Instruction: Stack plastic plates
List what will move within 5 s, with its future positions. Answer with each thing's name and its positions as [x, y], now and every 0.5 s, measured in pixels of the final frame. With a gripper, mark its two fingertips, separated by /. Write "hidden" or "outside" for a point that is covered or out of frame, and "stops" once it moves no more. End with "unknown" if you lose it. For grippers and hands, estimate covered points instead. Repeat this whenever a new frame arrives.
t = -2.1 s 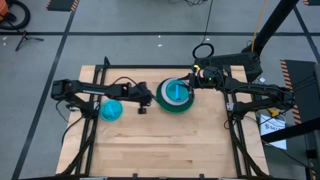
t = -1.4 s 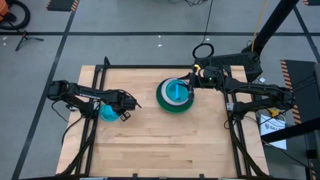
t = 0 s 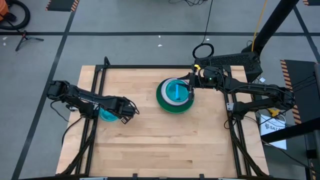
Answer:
translucent teal plastic plate: [111, 110] [110, 109] [111, 109] [112, 108] [119, 104] [134, 98] [154, 91] [166, 93] [171, 94] [173, 93] [174, 92]
robot's left gripper: [118, 110]/[121, 113] [118, 112]/[121, 115] [119, 112]/[122, 115] [120, 112]/[122, 113] [125, 112]/[125, 112] [132, 103]/[132, 103] [150, 102]/[150, 102] [158, 102]/[158, 102] [162, 103]/[162, 103] [164, 100]/[164, 100] [166, 98]/[165, 99]

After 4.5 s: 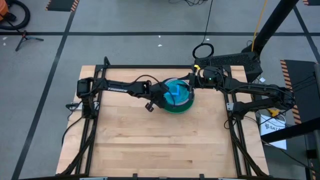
robot's left gripper: [164, 100]/[164, 100] [166, 98]/[165, 99] [166, 95]/[165, 97] [158, 89]/[158, 92] [146, 89]/[146, 91] [140, 88]/[140, 91] [137, 88]/[138, 91] [135, 93]/[135, 96] [121, 94]/[121, 97] [120, 96]/[120, 99] [125, 101]/[125, 104]
robot's right gripper: [177, 83]/[177, 79] [177, 83]/[177, 79] [177, 83]/[177, 79] [177, 81]/[178, 77] [172, 81]/[173, 78] [170, 90]/[170, 90] [175, 90]/[175, 90] [174, 93]/[174, 93] [185, 98]/[185, 98] [197, 103]/[197, 103] [198, 105]/[198, 105]

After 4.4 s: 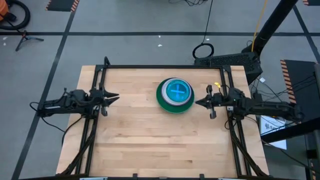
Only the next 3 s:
robot's left gripper: [119, 95]/[119, 97] [125, 102]/[125, 104] stops

